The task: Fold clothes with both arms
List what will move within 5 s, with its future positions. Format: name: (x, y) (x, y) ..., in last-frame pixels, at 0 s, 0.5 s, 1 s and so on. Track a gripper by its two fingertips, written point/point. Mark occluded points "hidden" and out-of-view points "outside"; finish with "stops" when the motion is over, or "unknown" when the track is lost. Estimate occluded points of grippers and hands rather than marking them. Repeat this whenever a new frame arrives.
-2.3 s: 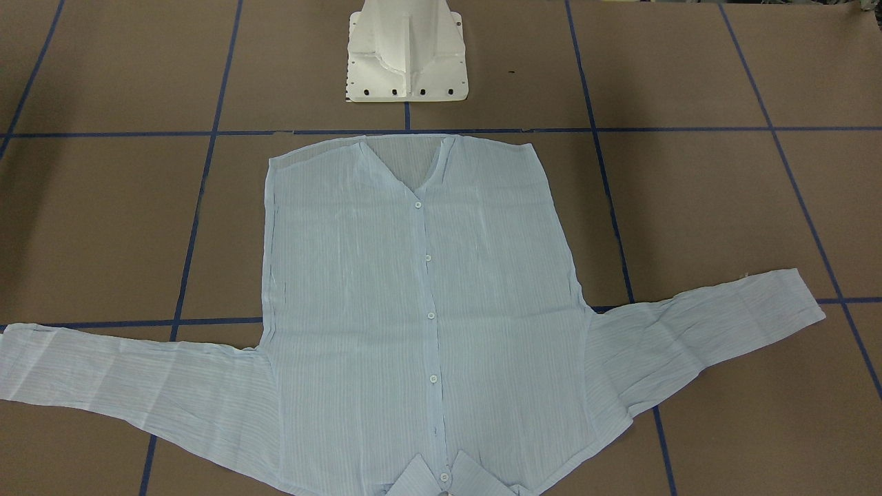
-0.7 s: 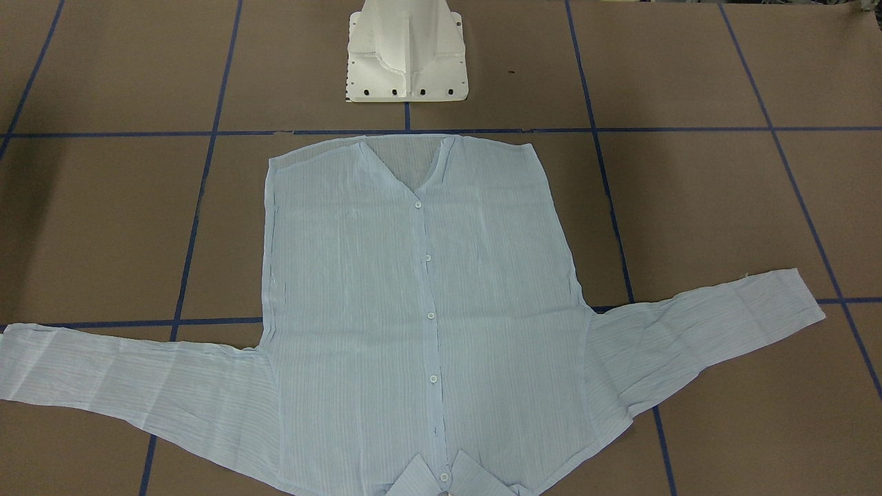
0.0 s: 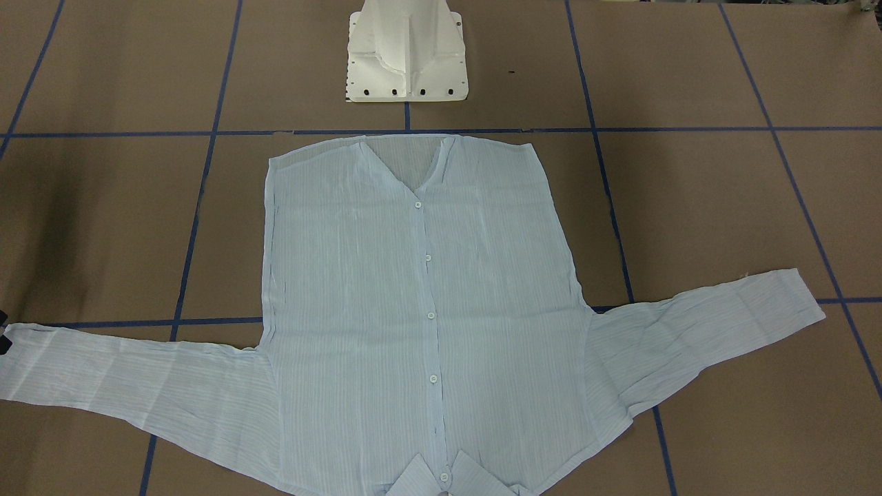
light blue button-up shirt: (420, 338) (420, 338) (420, 338) (420, 338) (420, 338) (422, 338) (435, 336) (450, 334) (458, 331) stops
robot's right gripper: (3, 351)/outside (10, 339)/outside (24, 334)/outside (29, 335)/outside (19, 338)/(17, 338) (31, 355)/(30, 356) (164, 378)/(162, 379) (360, 326)/(358, 326) (459, 287)/(458, 288) (490, 283)/(477, 286) (512, 277)/(459, 286)

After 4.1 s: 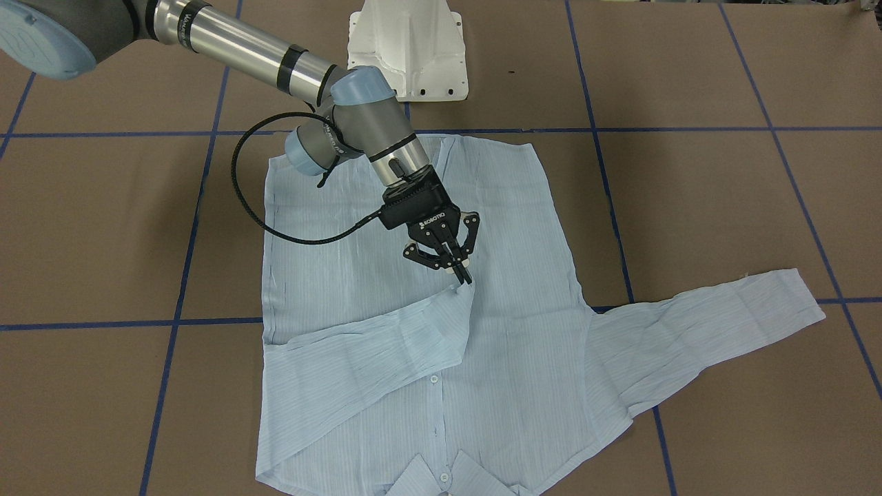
robot's left gripper: outside outside outside outside outside/(844, 230) (857, 268)/(817, 264) (831, 276)/(794, 273) (807, 275)/(771, 270) (803, 274)/(771, 270) (792, 275)/(779, 274) (765, 269)/(765, 268)
robot's right gripper: (469, 284)/(467, 285) (500, 279)/(475, 286) (502, 286)/(446, 294) (371, 341)/(308, 345) (158, 349)/(86, 361) (67, 331)/outside (58, 328)/outside stops

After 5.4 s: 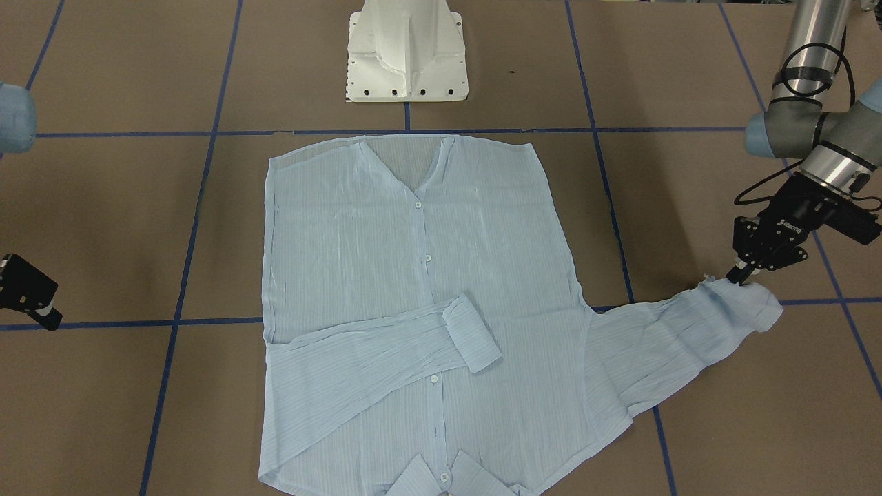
light blue button-up shirt: (456, 331) (442, 331) (435, 330) (431, 329) stops
robot's left gripper: (733, 281)/(732, 280) (633, 328)/(632, 327) (489, 317)/(489, 317) (417, 304)/(416, 304) (386, 286)/(382, 285) (399, 281)/(360, 268) (454, 246)/(406, 230) (523, 194)/(478, 181) (544, 156)/(504, 151) (540, 149)/(511, 147) (533, 153)/(528, 153)
robot's right gripper: (56, 325)/outside (56, 325)/outside (56, 325)/outside (55, 326)/outside (55, 326)/outside (65, 323)/outside (175, 275)/(113, 277) (251, 185)/(201, 185) (269, 162)/(221, 162) stops

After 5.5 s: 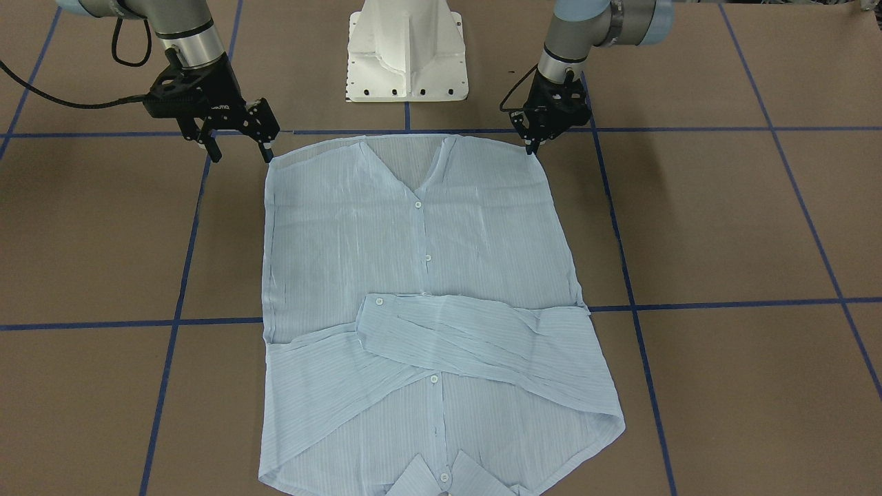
light blue button-up shirt: (426, 328) (426, 328) (426, 328) (426, 328) (426, 328) (426, 327) (426, 326) (421, 288) (409, 207) (408, 210) (411, 241)
robot's left gripper: (532, 154)/(528, 154) (526, 150)/(525, 150) (520, 145)/(520, 145) (521, 144)/(520, 144) (522, 144)/(521, 144) (522, 144)/(522, 144) (522, 144)/(522, 144) (519, 104)/(519, 104) (525, 10)/(525, 10) (521, 49)/(521, 49) (538, 139)/(537, 139)
robot's right gripper: (269, 162)/(221, 162) (265, 162)/(218, 162) (254, 165)/(215, 165) (268, 163)/(240, 163) (279, 168)/(257, 168) (280, 168)/(261, 168) (271, 167)/(271, 167) (262, 120)/(261, 120) (256, 10)/(256, 10) (277, 45)/(277, 45) (281, 107)/(281, 107)

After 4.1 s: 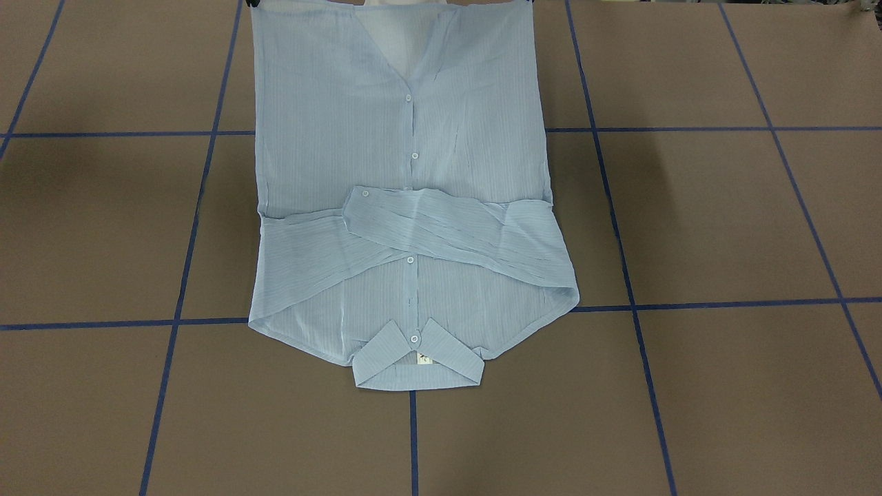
light blue button-up shirt: (407, 187) (409, 218) (411, 248) (413, 274) stops
robot's left gripper: (528, 3)/(527, 3) (523, 73)/(523, 73) (543, 156)/(543, 155) (560, 209)/(560, 209) (557, 290)/(556, 290) (565, 307)/(565, 307) (574, 310)/(574, 311) (585, 305)/(574, 306) (602, 262)/(553, 257) (577, 220)/(535, 213) (556, 204)/(519, 196)
robot's right gripper: (256, 8)/(256, 8) (282, 60)/(282, 60) (277, 123)/(277, 123) (271, 204)/(270, 204) (269, 279)/(269, 279) (259, 295)/(259, 295) (247, 305)/(246, 305) (251, 312)/(235, 307) (277, 306)/(228, 295) stops

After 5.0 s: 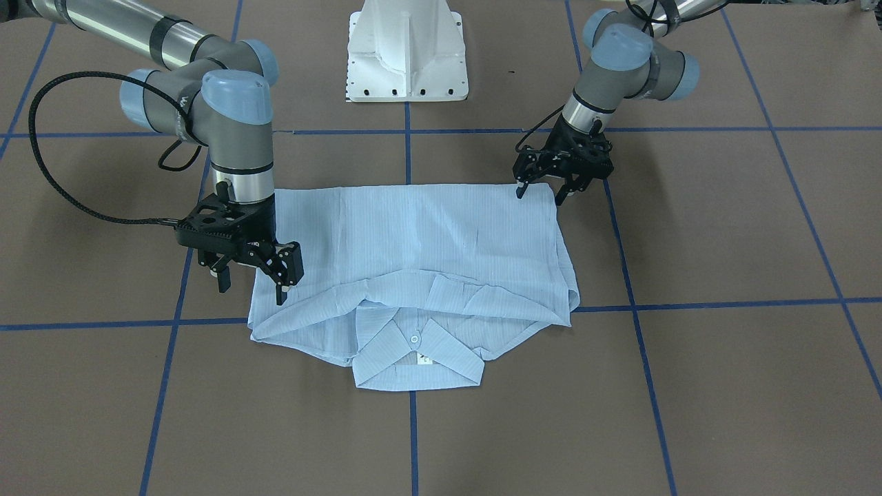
light blue button-up shirt: (413, 276) (440, 277) (467, 278) (491, 283) (503, 307) (514, 331) (525, 354) stops
robot's left gripper: (558, 204)/(519, 197) (531, 192)/(522, 190) (561, 201)/(561, 201) (653, 285)/(652, 285) (667, 412)/(666, 412) (632, 466)/(630, 466) (708, 454)/(656, 444) (740, 420)/(674, 404) (743, 410)/(679, 394) (751, 395)/(687, 380) (752, 392)/(689, 378)
robot's right gripper: (280, 303)/(228, 291) (280, 303)/(228, 291) (282, 300)/(230, 289) (290, 296)/(238, 285) (301, 288)/(249, 279) (318, 278)/(266, 270) (354, 272)/(303, 265) (429, 278)/(379, 268) (487, 260)/(434, 253) (503, 250)/(456, 248) (494, 234)/(459, 238)

